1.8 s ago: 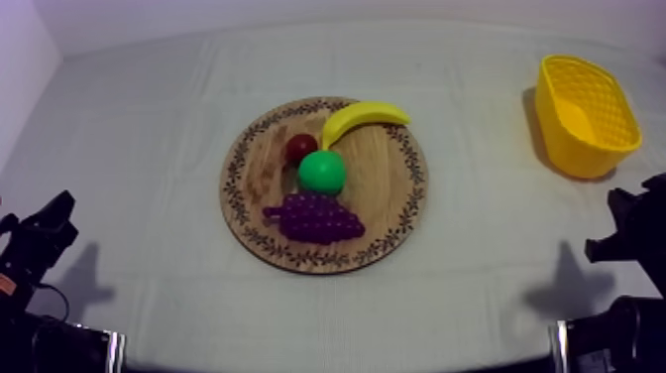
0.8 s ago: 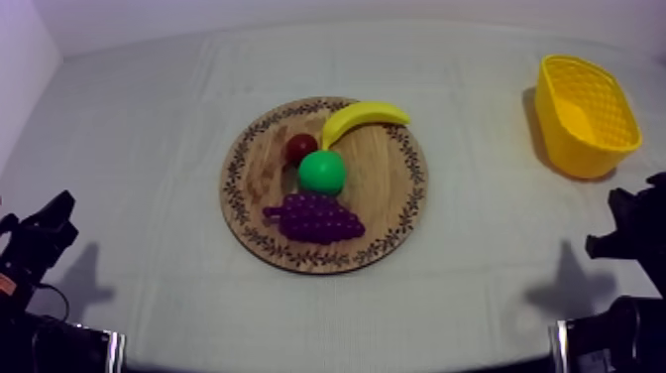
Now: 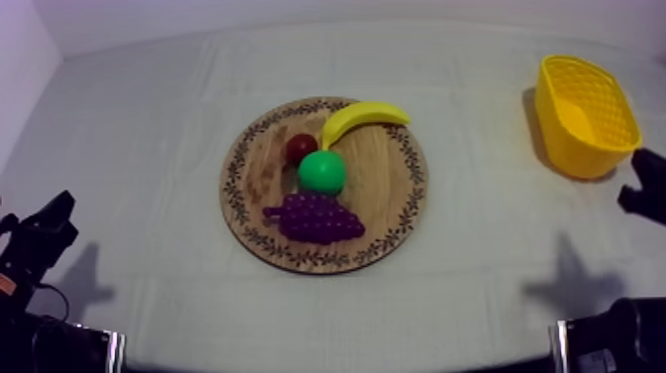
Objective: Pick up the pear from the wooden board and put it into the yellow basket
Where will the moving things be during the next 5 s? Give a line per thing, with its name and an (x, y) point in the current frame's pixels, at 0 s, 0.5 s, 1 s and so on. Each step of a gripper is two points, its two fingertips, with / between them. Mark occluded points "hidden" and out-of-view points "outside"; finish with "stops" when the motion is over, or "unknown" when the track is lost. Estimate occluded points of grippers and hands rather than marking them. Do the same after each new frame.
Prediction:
right gripper: (633, 156)/(641, 149) (624, 34)/(630, 25) (513, 83)/(512, 75) (432, 116)/(432, 107) (372, 137)/(376, 128) (312, 158)/(319, 149) (304, 166)/(333, 158) (295, 173)/(346, 167) (287, 180)/(355, 175) (294, 183)/(354, 174) (301, 186)/(351, 174)

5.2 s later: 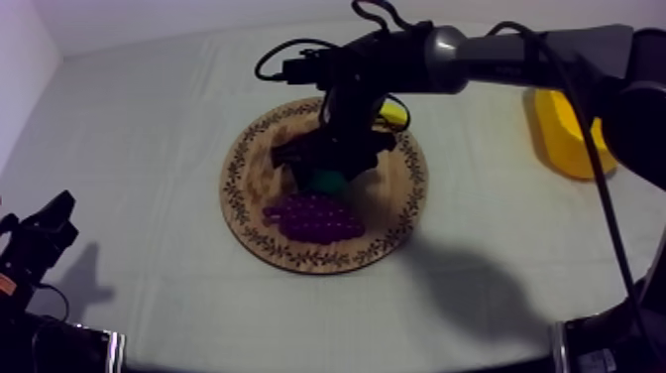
green toy pear: (326, 173) (337, 133) (461, 0) (620, 8) (613, 75) (604, 100) (591, 120) (581, 126) (582, 127) (589, 132) (593, 134)
right gripper: (304, 186)/(349, 174) (316, 144)/(364, 131) outside (606, 12)/(639, 16) (599, 75)/(629, 81) (588, 99)/(619, 105) (575, 115)/(611, 123) (587, 104)/(627, 117) (610, 108)/(641, 117) (609, 158)/(626, 157) (607, 188)/(615, 181)

